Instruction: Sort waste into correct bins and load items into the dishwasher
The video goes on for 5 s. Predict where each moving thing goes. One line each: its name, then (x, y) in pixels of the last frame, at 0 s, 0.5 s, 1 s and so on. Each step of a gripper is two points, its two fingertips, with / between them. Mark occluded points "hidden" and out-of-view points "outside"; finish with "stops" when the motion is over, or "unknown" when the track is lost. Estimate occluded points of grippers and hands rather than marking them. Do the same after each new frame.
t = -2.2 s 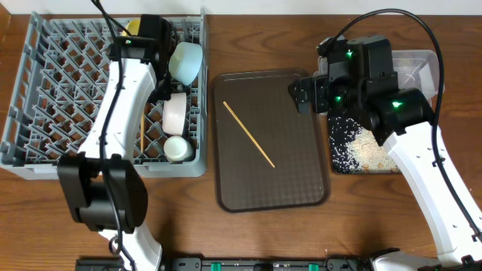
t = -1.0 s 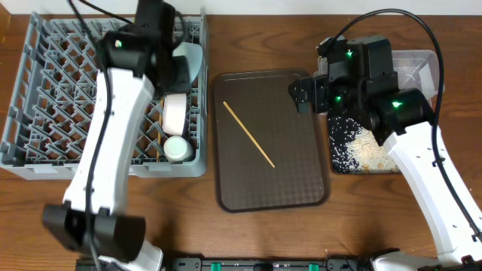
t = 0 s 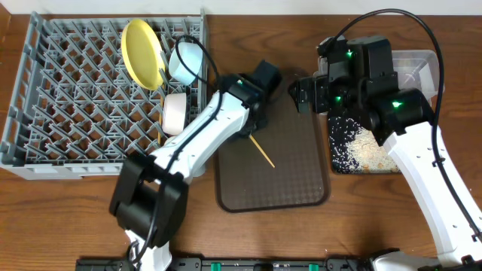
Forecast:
wooden chopstick: (249, 134) (249, 134) (249, 134) (248, 135) (251, 135) (245, 120) (191, 108) (152, 111) (154, 119) (157, 123) (157, 123)
robot's left gripper: (235, 132)/(252, 124) (245, 141)/(260, 133) (250, 145)/(260, 140) (252, 146)/(261, 141) (259, 144)/(261, 144) (260, 128)/(261, 127) (180, 104)/(182, 104) (147, 109)/(149, 110) (145, 117)/(157, 120) (140, 117)/(155, 120) (128, 99)/(150, 98)

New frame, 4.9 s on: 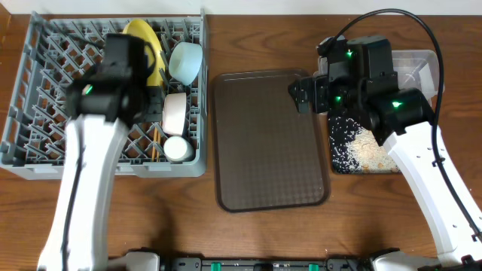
robot's left gripper: (132, 99)/(152, 100) (123, 110)/(160, 99) (123, 112)/(161, 100) (123, 112)/(161, 99) (123, 112)/(161, 100) (123, 112)/(162, 100) (124, 112)/(162, 100) (124, 112)/(162, 100) (124, 112)/(162, 100) (121, 112)/(161, 100) (91, 117)/(133, 104)
robot's right gripper: (290, 86)/(327, 81) (290, 86)/(327, 81) (290, 86)/(327, 81) (291, 88)/(327, 83) (321, 83)/(366, 67) (340, 129)/(385, 117) (333, 159)/(375, 147) stops

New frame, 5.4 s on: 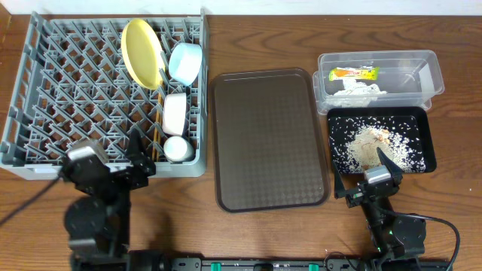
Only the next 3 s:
robot's left gripper: (95, 135)/(135, 127) (111, 152)/(148, 146) (119, 154)/(155, 150) stops

